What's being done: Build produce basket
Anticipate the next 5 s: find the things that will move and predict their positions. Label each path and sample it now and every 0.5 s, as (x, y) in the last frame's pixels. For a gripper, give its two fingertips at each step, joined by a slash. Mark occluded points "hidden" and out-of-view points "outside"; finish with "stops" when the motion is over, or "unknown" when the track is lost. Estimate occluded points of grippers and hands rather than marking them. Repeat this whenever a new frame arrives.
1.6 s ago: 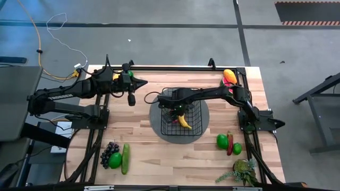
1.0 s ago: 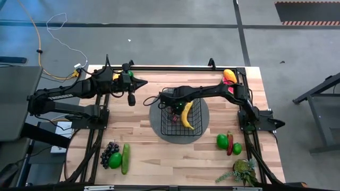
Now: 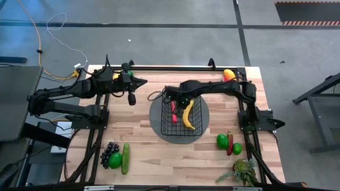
robot's left gripper: (147, 81)/(147, 81) (148, 85)/(148, 85) (149, 84)/(149, 84) (149, 84)/(149, 84) (149, 84)/(149, 84) (149, 85)/(149, 86) (149, 91)/(149, 94) (149, 100)/(147, 108) (148, 89)/(148, 99) (147, 85)/(147, 95) (147, 85)/(147, 95)
robot's right gripper: (182, 105)/(182, 105) (193, 102)/(193, 102) (199, 91)/(199, 91) (199, 89)/(199, 89) (199, 87)/(199, 87) (199, 87)/(199, 87) (199, 87)/(199, 87) (199, 87)/(199, 87) (209, 81)/(211, 80) (221, 87)/(229, 83) (222, 89)/(230, 85)

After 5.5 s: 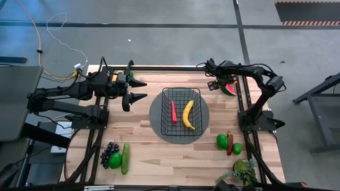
watermelon slice: (228, 88) (228, 88) (228, 88) (228, 88) (228, 88) (229, 88) (223, 84) (207, 88) (190, 91) (184, 94) (183, 95)
robot's right gripper: (219, 88)/(227, 84) (218, 88)/(226, 85) (220, 87)/(226, 85) (222, 87)/(226, 86) (223, 87)/(225, 86) (224, 87)/(226, 86) (220, 79)/(222, 78) (208, 72)/(209, 71) (194, 94)/(194, 92) (189, 96)/(189, 94) (188, 96)/(188, 95)

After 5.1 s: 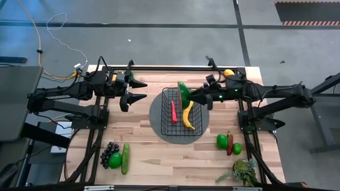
watermelon slice: (183, 95) (181, 106) (179, 113) (181, 114) (184, 114) stops
yellow banana: (186, 115) (186, 115) (188, 115) (191, 114) (193, 114) (194, 114) stops
black wire basket: (182, 112) (182, 112) (183, 112) (187, 112) (189, 111) stops
round gray mat: (180, 116) (180, 116) (181, 115) (183, 115) (185, 115) stops
robot's right gripper: (187, 98)/(187, 97) (181, 110)/(183, 110) (178, 111)/(180, 112) (182, 111)/(185, 111) (183, 110)/(185, 110) (182, 109)/(187, 109) (181, 107)/(186, 107) (187, 97)/(190, 94) (202, 102)/(204, 98) (198, 93)/(199, 88) (198, 94)/(198, 89)

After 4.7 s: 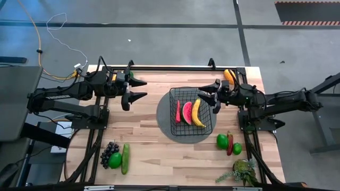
green cucumber: (125, 159) (125, 159) (125, 159) (125, 159) (125, 159) (125, 159) (125, 159) (125, 159) (125, 159) (129, 152) (141, 133)
robot's left gripper: (147, 84)/(147, 93) (147, 84)/(147, 93) (142, 100)/(143, 107) (119, 137)/(125, 143) (117, 149)/(125, 153) (120, 147)/(128, 149) (120, 148)/(129, 151) (123, 150)/(131, 153) (124, 150)/(130, 153) (126, 149)/(130, 151) (143, 128)/(145, 131)

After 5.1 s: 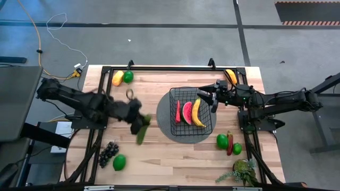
green cucumber: (143, 129) (154, 115) (164, 101) (165, 99) (168, 95) (183, 103) (182, 107) (181, 110) (181, 111) (181, 120) (182, 121)
robot's left gripper: (149, 120)/(151, 123) (161, 85)/(162, 90) (168, 92)/(168, 97) (168, 91)/(168, 95) (170, 86)/(171, 90) (185, 93)/(188, 96) (185, 103)/(188, 104) (183, 103)/(186, 104) (183, 102)/(186, 104) (182, 101)/(186, 103) (186, 91)/(190, 92)

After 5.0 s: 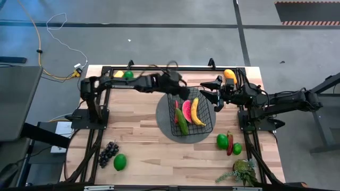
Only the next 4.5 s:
robot's left gripper: (186, 91)/(190, 92) (173, 72)/(175, 76) (155, 83)/(155, 83) (144, 90)/(144, 90) (145, 91)/(145, 91) (145, 91)/(145, 91) (145, 90)/(145, 90) stops
robot's right gripper: (200, 90)/(200, 84) (198, 92)/(199, 86) (197, 92)/(198, 86) (197, 93)/(198, 87) (197, 94)/(197, 88) (198, 89)/(201, 85) (215, 82)/(223, 79) (219, 80)/(229, 77) (223, 75)/(232, 73) (225, 76)/(234, 74)

